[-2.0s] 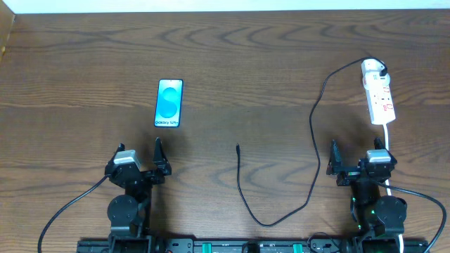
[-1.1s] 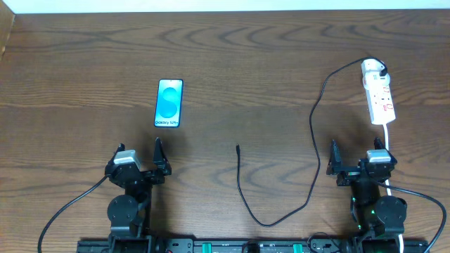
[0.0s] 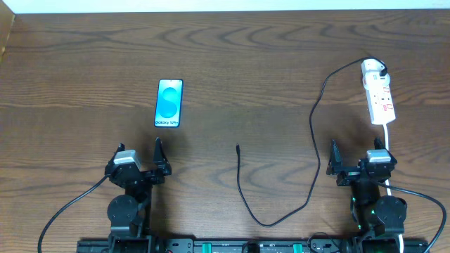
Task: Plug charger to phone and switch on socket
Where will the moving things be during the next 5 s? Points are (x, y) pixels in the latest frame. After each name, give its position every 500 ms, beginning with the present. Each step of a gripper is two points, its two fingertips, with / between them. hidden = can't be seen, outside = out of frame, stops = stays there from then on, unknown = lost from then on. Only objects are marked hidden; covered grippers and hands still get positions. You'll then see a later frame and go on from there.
robot's left gripper: (125, 145)/(158, 140) (125, 145)/(158, 140) (126, 144)/(160, 141) (113, 135)/(151, 131) (99, 86)/(142, 82) (120, 84)/(157, 80) (140, 101)/(171, 98) (144, 105)/(176, 102) (152, 97)/(183, 94) (153, 99)/(184, 98) (156, 102)/(185, 102)

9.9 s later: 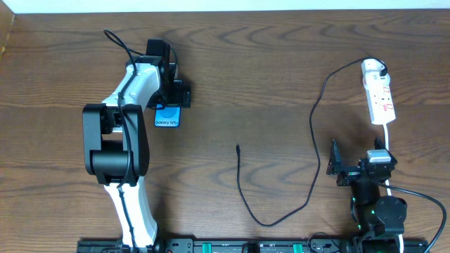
blue-screen Galaxy smartphone: (169, 103) (169, 103) (170, 103) (170, 103) (170, 103) (170, 103) (170, 103) (169, 102) (174, 92) (209, 87) (223, 87)
robot's left gripper: (156, 104)/(185, 105) (157, 104)/(184, 105) (159, 105)/(183, 105) (160, 105)/(182, 105) (160, 104)/(181, 105) (160, 104)/(181, 105) (160, 105)/(181, 105) (159, 106)/(181, 106) (159, 93)/(182, 92) (208, 93)/(221, 78) (221, 95)/(226, 68)

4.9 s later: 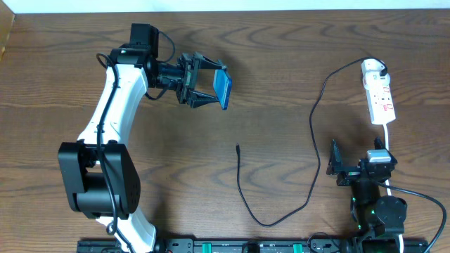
blue-screen Galaxy smartphone: (222, 88) (224, 85) (224, 84) (224, 83) (224, 83) (224, 84) (224, 84) (219, 86) (217, 84) (228, 77) (218, 80)
robot's left gripper: (220, 95)/(225, 69) (223, 94)/(226, 67) (223, 95)/(226, 66) (223, 95)/(226, 66) (223, 95)/(226, 66) (223, 95)/(226, 66) (223, 95)/(226, 67) (215, 95)/(222, 70) (214, 90)/(221, 66) (224, 85)/(233, 63) (217, 86)/(227, 64)
robot's right gripper: (333, 142)/(373, 139) (333, 142)/(373, 139) (333, 142)/(373, 139) (333, 142)/(373, 139) (333, 142)/(373, 139) (333, 142)/(373, 139) (333, 142)/(373, 139) (333, 142)/(373, 139) (336, 138)/(377, 136) (338, 134)/(379, 129) (313, 103)/(346, 93)

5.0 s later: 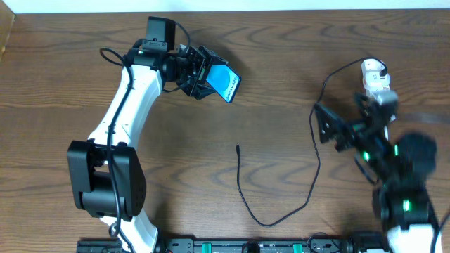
blue-screen Galaxy smartphone: (218, 80) (226, 84) (235, 89) (245, 95) (251, 100) (251, 100) (251, 100) (264, 90) (276, 74) (272, 66) (269, 60)
robot's left gripper: (217, 86)/(227, 64) (222, 90)/(233, 68) (231, 95)/(242, 73) (239, 102)/(251, 80) (248, 108)/(259, 85) (247, 107)/(258, 85) (246, 106)/(258, 84) (243, 105)/(261, 76) (228, 89)/(248, 59) (231, 87)/(244, 52) (237, 74)/(250, 39)
robot's right gripper: (313, 103)/(346, 93) (281, 77)/(292, 72) (244, 101)/(253, 99) (244, 100)/(258, 101) (243, 100)/(257, 101) (248, 101)/(252, 101) (251, 101)/(251, 101) (263, 95)/(263, 95) (281, 73)/(280, 73) (274, 61)/(274, 61) (271, 63)/(271, 64)

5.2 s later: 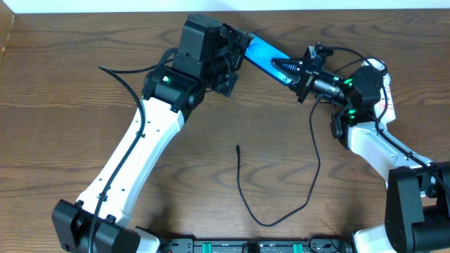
blue-screen Galaxy smartphone: (269, 60) (264, 61) (263, 61) (263, 60) (263, 59) (266, 58) (269, 57) (268, 56) (268, 55) stops
robot's left gripper: (238, 71)/(251, 35) (238, 67)/(251, 31) (234, 64)/(249, 30) (234, 64)/(249, 30) (230, 60)/(245, 25) (243, 50)/(256, 16) (245, 47)/(259, 14) (245, 45)/(258, 16) (247, 40)/(255, 21) (249, 36)/(253, 26) (251, 31)/(252, 29)
robot's right gripper: (271, 63)/(271, 63) (264, 65)/(264, 65) (265, 62)/(265, 62) (266, 61)/(266, 62) (265, 63)/(265, 63) (269, 60)/(269, 60) (270, 58)/(270, 58) (273, 53)/(272, 53) (270, 55)/(270, 55) stops

